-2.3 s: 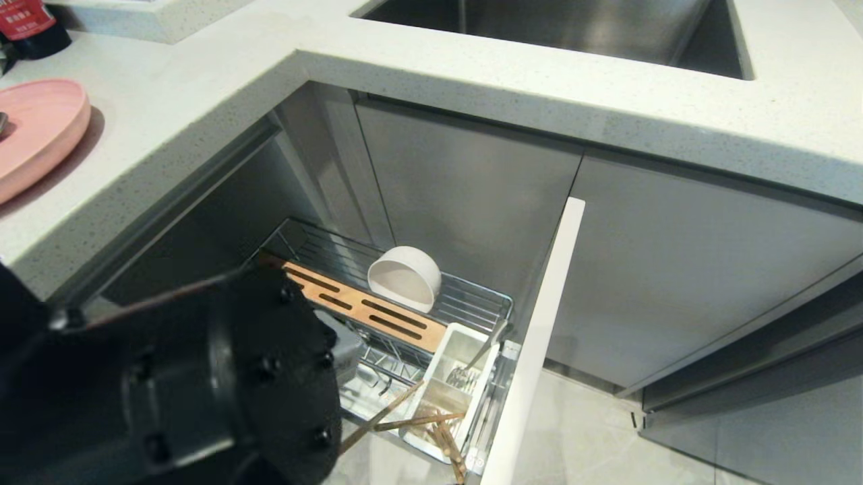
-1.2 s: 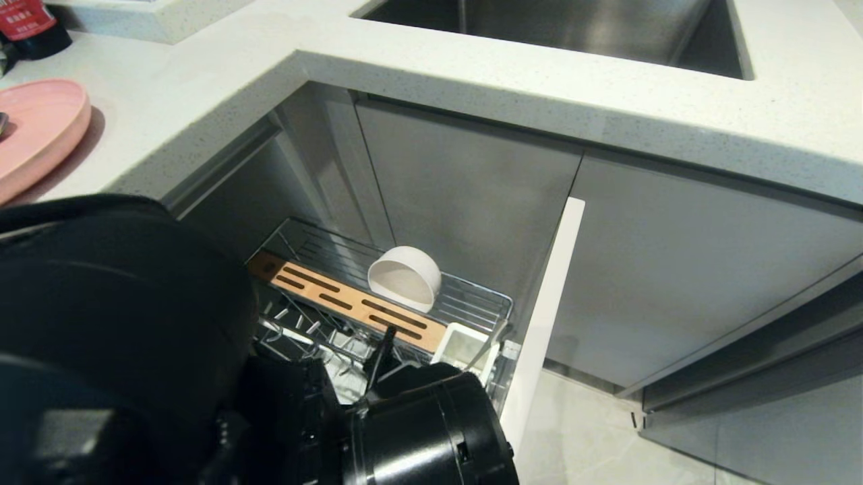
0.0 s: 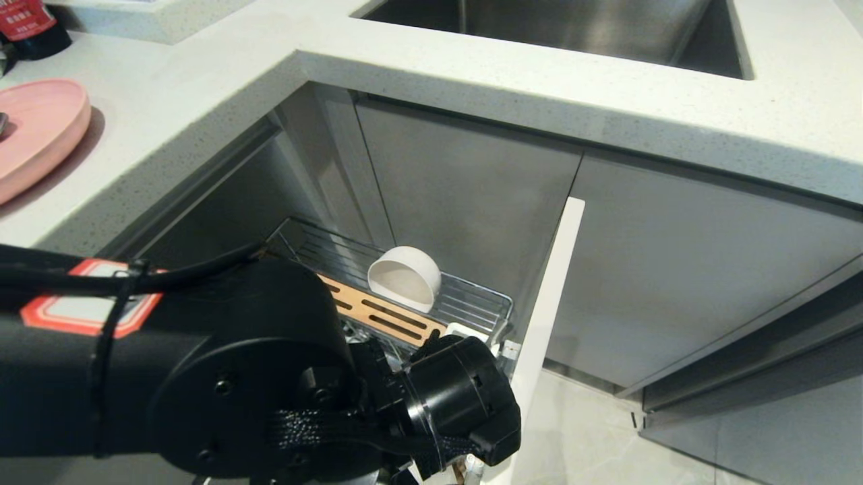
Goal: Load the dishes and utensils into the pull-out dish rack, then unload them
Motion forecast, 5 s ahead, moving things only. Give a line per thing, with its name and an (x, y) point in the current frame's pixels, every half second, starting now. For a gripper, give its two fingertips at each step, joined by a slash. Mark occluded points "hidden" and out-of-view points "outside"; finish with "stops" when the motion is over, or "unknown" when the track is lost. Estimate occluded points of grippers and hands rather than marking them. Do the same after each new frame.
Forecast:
robot's left gripper: (378, 479)/(381, 484) (385, 471)/(388, 477) (393, 467)/(396, 472) (399, 464)/(402, 469) (388, 446)/(413, 484) (377, 425)/outside (344, 384)/(402, 457) (323, 353)/(352, 377) (302, 203)/(304, 203) (99, 3)/(101, 2) outside

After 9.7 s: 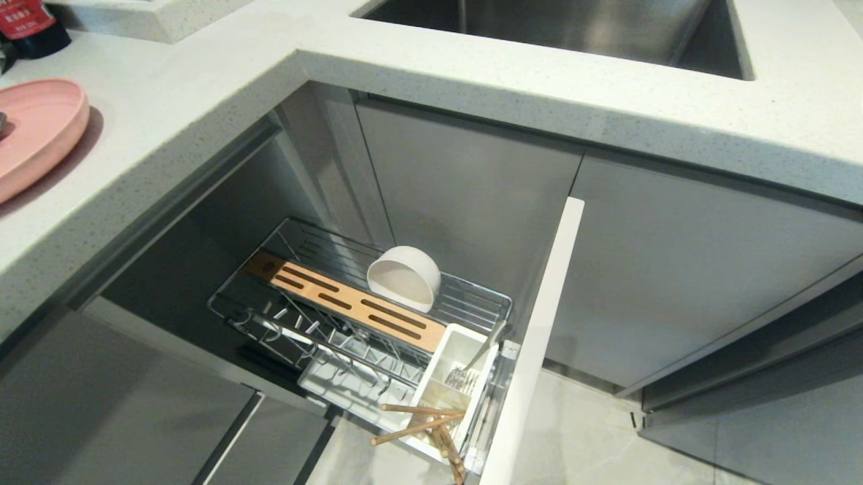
metal spoon: (1, 125) (1, 125) (0, 127) (4, 129) hidden hidden hidden (166, 57) (293, 174) (399, 277) (420, 326)
robot's left gripper: outside outside outside outside outside outside (4, 20)/(4, 16) (173, 95)/(173, 91) (323, 205)/(325, 203) (395, 317)/(399, 316) (413, 372)/(417, 372)

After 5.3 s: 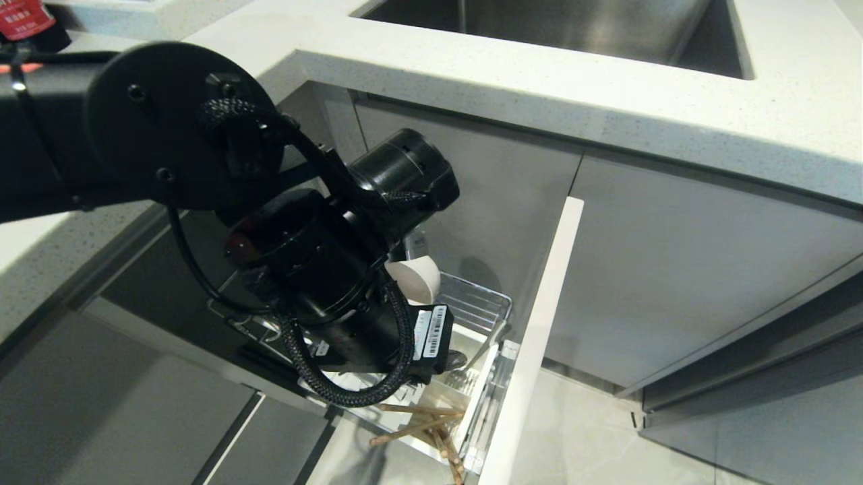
metal spoon: (434, 358) hidden hidden hidden hidden hidden hidden (457, 358) stops
robot's left gripper: (424, 388)/(427, 389) (433, 398)/(437, 399) (442, 397)/(446, 397) (448, 395)/(452, 395) (451, 393)/(455, 393) (455, 392)/(458, 392) (442, 389)/(468, 389) (424, 382)/(484, 381) (415, 346)/(453, 343) (371, 273)/(372, 273) (66, 34)/(66, 32)

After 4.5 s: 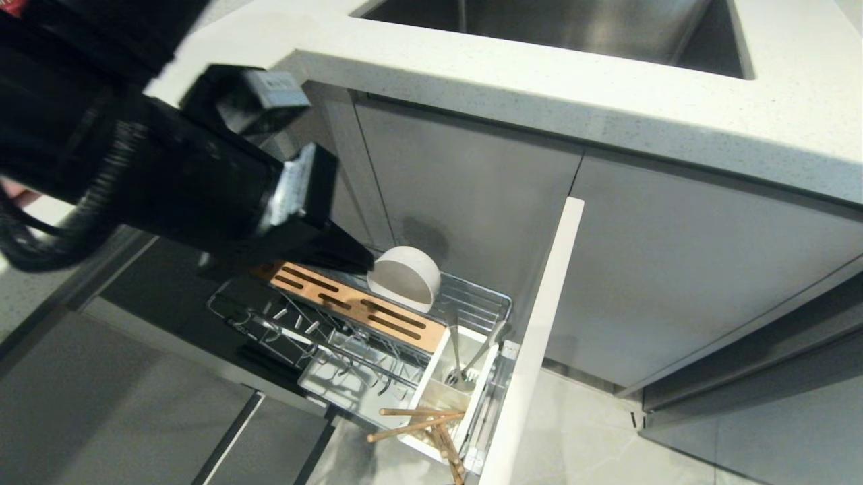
robot's left gripper: (362, 264)/(363, 264) (35, 21)/(36, 19) outside outside outside/(43, 64) (23, 113)/(121, 90) (40, 122)/(142, 101) (45, 126)/(147, 106) (70, 138)/(130, 129) (83, 133)/(109, 129) (43, 103)/(48, 102)

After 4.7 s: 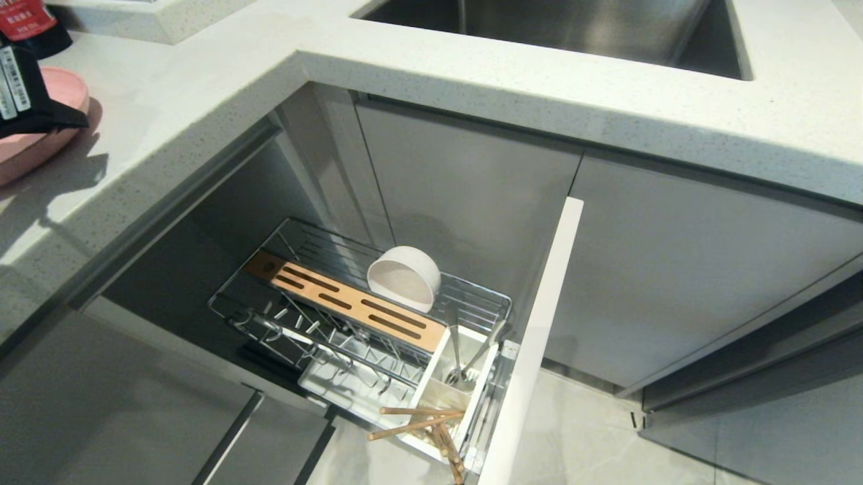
pink plate: (15, 129) hidden hidden hidden (3, 65) (15, 93) (72, 144) (147, 166) (228, 205) (311, 250) (346, 264)
robot's left gripper: (78, 124)/(87, 122) (21, 92)/(24, 91) outside outside outside outside outside outside (320, 40)/(321, 37) (347, 149)/(348, 148) (356, 163)/(357, 161)

